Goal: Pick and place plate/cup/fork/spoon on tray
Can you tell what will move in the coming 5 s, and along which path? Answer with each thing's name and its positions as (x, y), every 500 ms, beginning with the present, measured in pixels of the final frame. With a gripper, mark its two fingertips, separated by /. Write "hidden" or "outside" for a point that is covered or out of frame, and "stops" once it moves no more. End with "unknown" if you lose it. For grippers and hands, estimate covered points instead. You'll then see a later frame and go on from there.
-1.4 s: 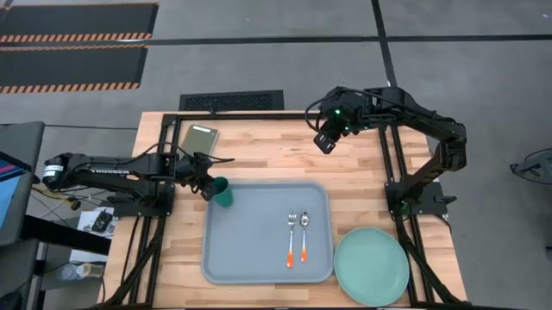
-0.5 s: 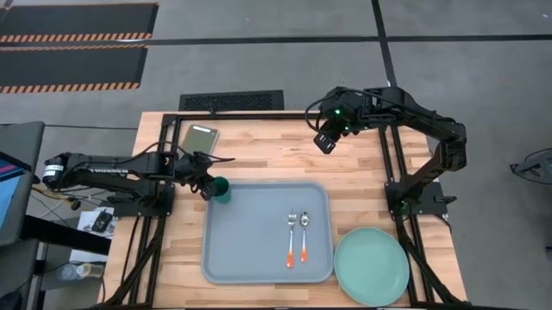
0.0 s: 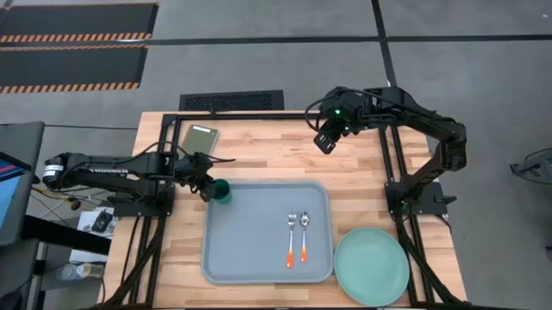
mint green plate: (372, 266) (372, 266) (372, 266) (372, 266) (371, 264) (368, 263) (361, 259) (354, 254) (316, 183) (290, 147) (285, 141)
blue-grey tray: (267, 232) (267, 232) (267, 232) (267, 232) (267, 232) (264, 232) (259, 231) stops
robot's left gripper: (214, 179)/(215, 181) (212, 175)/(216, 180) (209, 167)/(213, 173) (209, 165)/(212, 171) (208, 164)/(212, 169) (208, 163)/(212, 168) (208, 162)/(212, 168) (209, 161)/(214, 167) (221, 145)/(225, 150) (248, 132)/(252, 137) (245, 127)/(249, 132)
robot's right gripper: (319, 132)/(325, 125) (324, 135)/(331, 128) (355, 187)/(362, 181) (361, 224)/(367, 217) (361, 230)/(363, 221) (364, 228)/(365, 223) (367, 223)/(367, 223) (365, 220)/(365, 220) (345, 171)/(345, 171) (316, 139)/(316, 139) (313, 136)/(313, 136)

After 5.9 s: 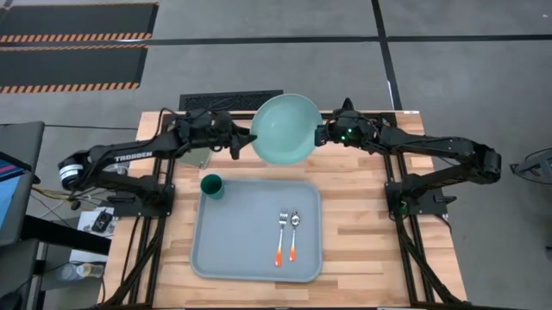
mint green plate: (286, 129) (285, 131) (282, 136) (277, 135) (254, 163) (229, 201) (223, 226) (222, 237) (226, 240) (230, 242) (231, 242)
robot's left gripper: (254, 131)/(256, 136) (253, 127)/(253, 128) (251, 124)/(251, 124) (249, 121)/(249, 121) (229, 142)/(229, 142) (192, 180)/(192, 180) (192, 217)/(192, 217) (198, 237)/(198, 237) (199, 231)/(199, 231) stops
robot's right gripper: (317, 127)/(317, 127) (316, 127)/(317, 127) (313, 146)/(319, 144) (314, 164)/(323, 159) (324, 189)/(333, 184) stops

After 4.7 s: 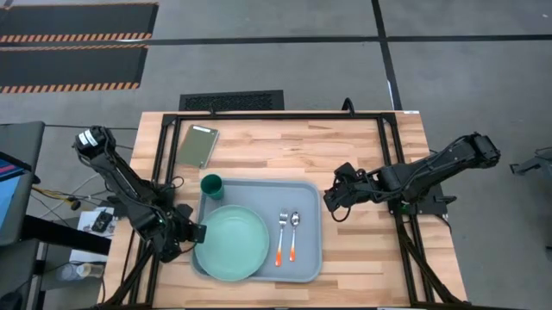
robot's left gripper: (204, 233)/(204, 233) (204, 231)/(204, 231) (200, 231)/(206, 231) (197, 229)/(204, 229) (184, 222)/(192, 224) (188, 219)/(189, 219) (194, 227)/(194, 227) (199, 232)/(199, 232) (202, 235)/(202, 235) (199, 236)/(199, 236) (194, 210)/(194, 210)
robot's right gripper: (324, 193)/(333, 187) (324, 193)/(333, 188) (324, 193)/(333, 188) (324, 194)/(333, 188) (324, 194)/(333, 188) (324, 194)/(333, 188) (324, 194)/(333, 189) (325, 195)/(333, 189) (325, 195)/(333, 189) (318, 195)/(325, 189) (312, 182)/(315, 168)

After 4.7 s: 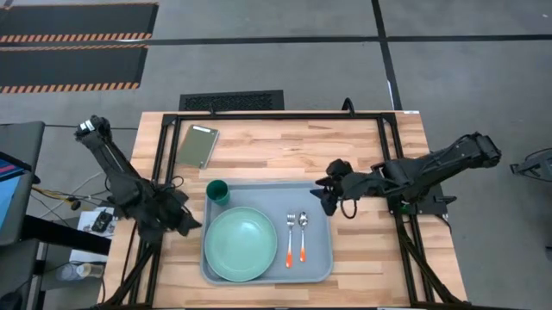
robot's left gripper: (202, 225)/(202, 225) (185, 190)/(185, 190) (163, 196)/(163, 196) (166, 228)/(166, 228) (179, 241)/(179, 241) (200, 218)/(200, 218) (211, 196)/(211, 196) (214, 186)/(214, 186) (214, 185)/(214, 185) (215, 187)/(215, 187) (215, 181)/(215, 181)
robot's right gripper: (311, 192)/(316, 184) (317, 167)/(320, 154) (340, 154)/(339, 143) (346, 163)/(343, 154) (344, 166)/(342, 157) (343, 168)/(341, 158) (342, 168)/(340, 158) (338, 169)/(339, 159) (336, 172)/(337, 162) (335, 174)/(337, 165) (360, 165)/(356, 154)

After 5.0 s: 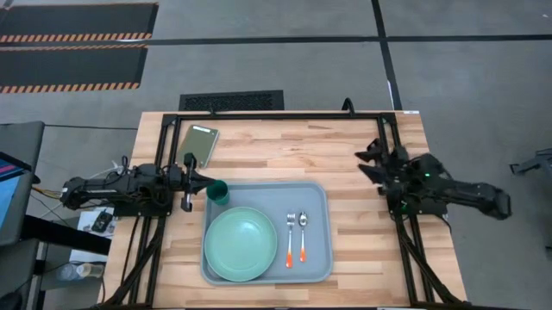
robot's right gripper: (360, 165)/(356, 154) (348, 161)/(350, 150) (344, 167)/(346, 157) stops

